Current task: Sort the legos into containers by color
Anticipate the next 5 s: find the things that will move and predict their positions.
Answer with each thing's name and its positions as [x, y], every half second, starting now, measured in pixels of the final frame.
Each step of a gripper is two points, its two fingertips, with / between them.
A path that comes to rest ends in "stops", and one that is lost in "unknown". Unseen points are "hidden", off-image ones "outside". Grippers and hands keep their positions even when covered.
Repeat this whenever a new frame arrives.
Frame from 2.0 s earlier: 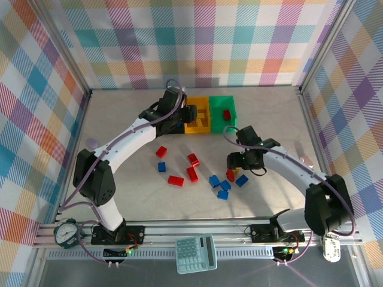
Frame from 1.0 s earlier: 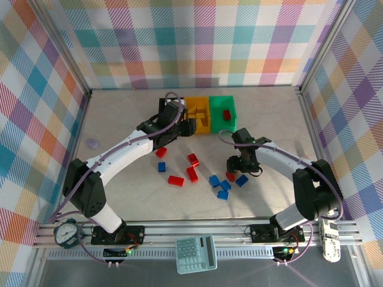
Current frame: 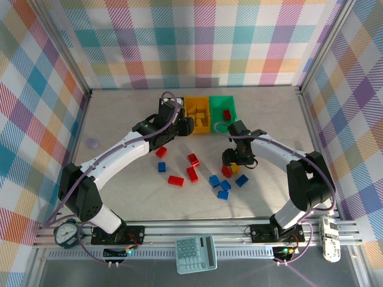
yellow lego brick: [235, 169] [235, 169] [233, 163] [227, 149] [213, 131] [200, 112] [198, 110] stops
robot's left gripper: [176, 123]/[189, 123] [176, 123]/[189, 123] [175, 123]/[189, 123] [166, 125]/[180, 125] [160, 133]/[174, 133] [158, 137]/[173, 136] [161, 144]/[176, 143] [173, 159]/[188, 157] [182, 160]/[196, 157] [188, 159]/[198, 157] [193, 157]/[199, 156]
robot's right gripper: [227, 163]/[241, 162] [229, 166]/[240, 165] [232, 167]/[238, 166] [222, 140]/[228, 139] [199, 109]/[205, 109] [192, 107]/[203, 105] [204, 115]/[218, 113] [217, 140]/[232, 139] [222, 146]/[238, 144] [226, 147]/[242, 145] [230, 147]/[246, 146]

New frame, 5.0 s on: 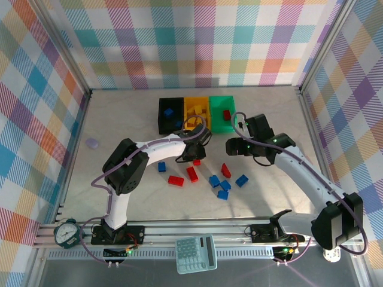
red lego brick: [226, 170] [226, 170] [226, 170] [226, 170] [226, 170] [226, 170] [226, 170] [226, 169] [221, 134] [218, 116] [218, 120]
red lego brick: [196, 159] [211, 134] [221, 116] stops
robot's left gripper: [194, 157]/[199, 156] [208, 131]/[214, 130] [219, 111]/[224, 111] [217, 103]/[228, 102] [202, 105]/[216, 104] [184, 124]/[198, 124] [172, 140]/[186, 139] [171, 142]/[185, 141] [169, 145]/[183, 144] [165, 146]/[179, 146] [166, 148]/[181, 147]
robot's right gripper: [230, 147]/[246, 146] [238, 149]/[255, 149] [242, 158]/[258, 159] [242, 161]/[258, 162] [236, 169]/[251, 170] [225, 170]/[238, 169] [221, 171]/[230, 169] [223, 170]/[227, 169] [218, 133]/[222, 132] [217, 106]/[221, 105] [218, 108]/[232, 106]

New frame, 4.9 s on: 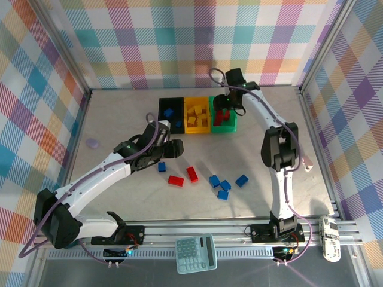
blue lego brick: [214, 181] [214, 181] [214, 181] [214, 181] [214, 180] [203, 161] [181, 124] [174, 111] stops
robot's left gripper: [165, 147]/[180, 146] [182, 163]/[196, 163] [204, 180]/[218, 178] [207, 182]/[221, 180] [210, 181]/[218, 180] [205, 165]/[210, 165] [180, 121]/[185, 120] [173, 108]/[177, 107] [172, 104]/[182, 103] [167, 106]/[178, 105] [154, 106]/[166, 104]
robot's right gripper: [217, 107]/[231, 106] [227, 132]/[243, 132] [233, 145]/[250, 145] [235, 148]/[252, 148] [235, 149]/[253, 149] [235, 149]/[253, 149] [237, 151]/[254, 151] [239, 152]/[256, 153] [240, 154]/[257, 155] [239, 164]/[257, 166] [237, 177]/[252, 181]

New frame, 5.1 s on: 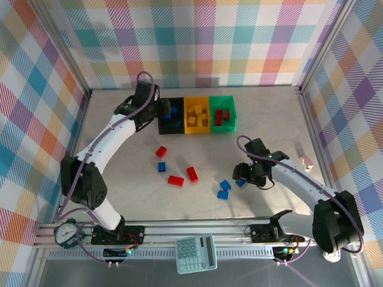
blue lego brick: [242, 181] [242, 181] [242, 181] [225, 153] [205, 124] [191, 121] [177, 118] stops
robot's left gripper: [153, 108]/[165, 106] [153, 128]/[164, 124] [164, 133]/[175, 130] [159, 133]/[170, 129] [154, 137]/[166, 133] [150, 141]/[162, 137] [148, 148]/[162, 144] [147, 154]/[160, 151] [154, 166]/[166, 163] [156, 167]/[168, 166] [157, 167]/[167, 166]
robot's right gripper: [237, 177]/[251, 181] [235, 179]/[248, 183] [238, 181]/[246, 182] [228, 156]/[234, 156] [198, 119]/[203, 119] [174, 111]/[179, 110] [167, 109]/[176, 107] [176, 110]/[189, 107] [201, 127]/[216, 124] [210, 143]/[225, 142] [211, 142]/[227, 141]

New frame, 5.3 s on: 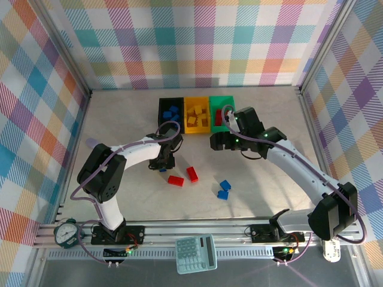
blue lego brick: [163, 167] [168, 151] [168, 129] [168, 121] [168, 124] stops
blue lego brick: [225, 185] [225, 185] [225, 185] [225, 185] [225, 185] [225, 185] [225, 185] [225, 185] [225, 185] [226, 186] [219, 174]
robot's left gripper: [159, 167]/[166, 166] [164, 150]/[170, 149] [163, 120]/[168, 119] [165, 114]/[170, 114] [161, 114]/[171, 114] [158, 115]/[169, 113] [149, 136]/[161, 133] [146, 135]/[158, 132] stops
robot's right gripper: [213, 142]/[229, 141] [217, 142]/[233, 141] [223, 147]/[239, 146] [227, 149]/[244, 148] [227, 150]/[244, 148] [226, 177]/[242, 175] [222, 185]/[235, 183] [219, 184]/[231, 181] [220, 185]/[230, 182] [220, 186]/[229, 183] [218, 177]/[224, 175]

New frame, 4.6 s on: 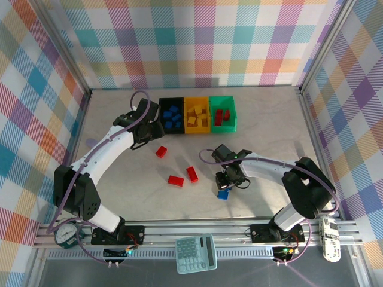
blue lego brick: [226, 186] [218, 171] hidden hidden hidden [167, 120] stops
blue lego brick: [223, 195] [223, 195] [223, 195] [223, 195] [223, 195] [223, 195] [223, 195] [223, 195] [223, 195] [223, 195] [219, 187]
robot's left gripper: [146, 135]/[158, 132] [145, 135]/[157, 131] [147, 141]/[159, 137] [141, 152]/[154, 148] [140, 153]/[153, 149] [140, 154]/[153, 150] [162, 160]/[175, 158] [204, 180]/[218, 182] [216, 192]/[230, 194] [218, 194]/[229, 196] [218, 192]/[227, 194]
robot's right gripper: [221, 186]/[229, 183] [214, 171]/[220, 169] [192, 137]/[197, 135] [174, 116]/[179, 114] [163, 110]/[172, 108] [171, 115]/[181, 113] [204, 125]/[217, 122] [240, 134]/[253, 136] [247, 140]/[260, 144] stops

